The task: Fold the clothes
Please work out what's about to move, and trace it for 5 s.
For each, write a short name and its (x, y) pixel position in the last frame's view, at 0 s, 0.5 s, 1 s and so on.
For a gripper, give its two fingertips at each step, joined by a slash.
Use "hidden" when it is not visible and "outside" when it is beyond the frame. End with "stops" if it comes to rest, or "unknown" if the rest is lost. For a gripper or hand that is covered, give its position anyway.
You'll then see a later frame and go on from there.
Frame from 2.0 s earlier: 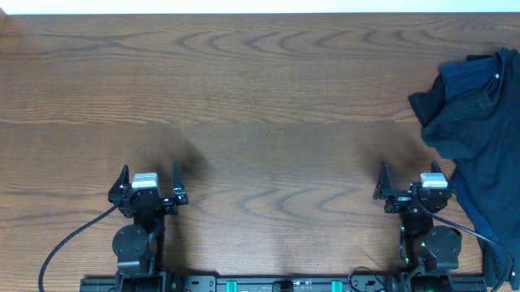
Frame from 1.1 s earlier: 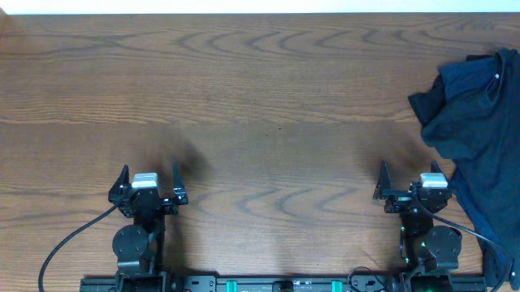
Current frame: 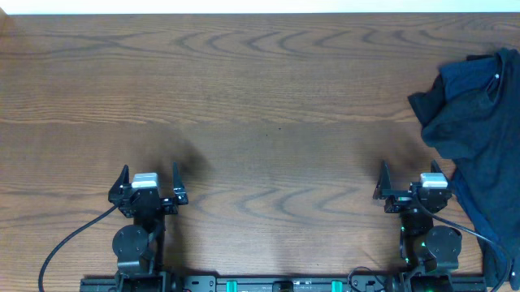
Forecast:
robot's right gripper: (385, 161)/(431, 162) (385, 161)/(431, 162) (385, 161)/(431, 162) (385, 161)/(431, 162) (385, 161)/(431, 162) (385, 161)/(431, 162) (385, 161)/(431, 162) (385, 161)/(431, 162) (381, 160)/(427, 158) (396, 144)/(446, 143) (397, 97)/(447, 100)

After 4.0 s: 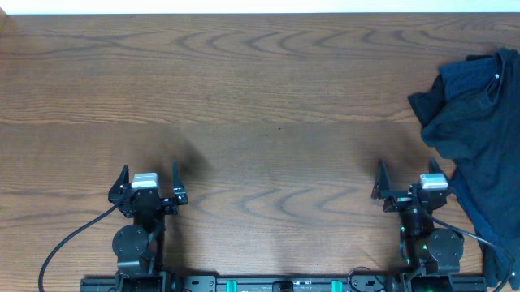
robot's right gripper: (381, 160)/(427, 158) (396, 144)/(446, 143) (397, 97)/(447, 100) (433, 105)/(443, 108) (429, 115)/(444, 120) (420, 125)/(435, 131) (425, 126)/(441, 132) (426, 122)/(441, 128) (427, 118)/(441, 124) (434, 121)/(434, 121) (444, 93)/(444, 93)

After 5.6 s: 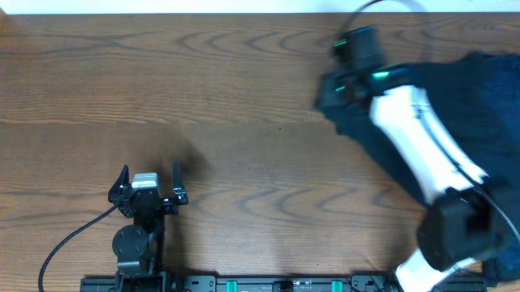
dark navy t-shirt: (443, 140) (416, 152) (417, 150) (417, 150) (417, 150) (418, 151) (422, 150) (427, 148) stops
robot's right gripper: (322, 95)/(322, 95) (232, 156)/(233, 155) (272, 135)/(273, 135) (327, 130)/(338, 128) (319, 148)/(331, 145) (318, 150)/(323, 148) (324, 147)/(324, 147) (345, 119)/(345, 119) (361, 111)/(366, 111) (359, 107)/(369, 107) (329, 117)/(337, 113)

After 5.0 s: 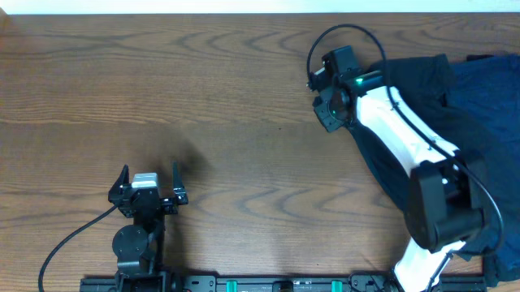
robot's right gripper: (329, 117)/(337, 113) (330, 122)/(342, 114) (328, 126)/(341, 118) (331, 121)/(337, 117) (330, 120)/(333, 118) (324, 122)/(324, 122) (333, 106)/(333, 106) (353, 110)/(358, 109) (350, 100)/(364, 97) (325, 123)/(335, 122) (321, 133)/(333, 133)

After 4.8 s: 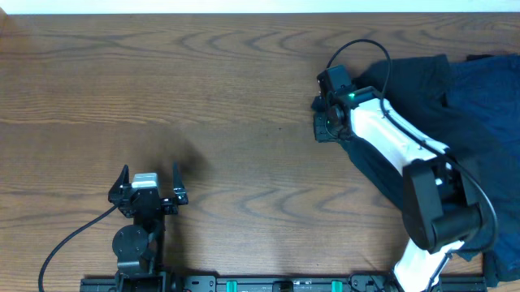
dark navy t-shirt: (427, 148) (424, 149) (403, 153) (371, 160) stops
robot's right gripper: (323, 133)/(335, 133) (318, 132)/(330, 132) (263, 165)/(276, 161) (228, 205)/(245, 192) (240, 168)/(260, 157) (255, 154)/(274, 146) (246, 160)/(263, 149) (256, 163)/(256, 163) (252, 156)/(258, 151) (246, 162)/(254, 155) (258, 154)/(268, 148)

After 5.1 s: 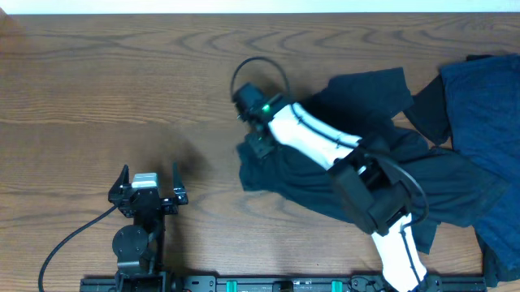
robot's right gripper: (264, 149)/(276, 141) (278, 139)/(299, 129) (252, 144)/(273, 136) (245, 157)/(266, 148) (230, 174)/(251, 166) (224, 211)/(239, 199) (230, 190)/(246, 177) (232, 184)/(245, 173) (227, 189)/(240, 177) (228, 187)/(238, 179) (231, 190)/(240, 181)

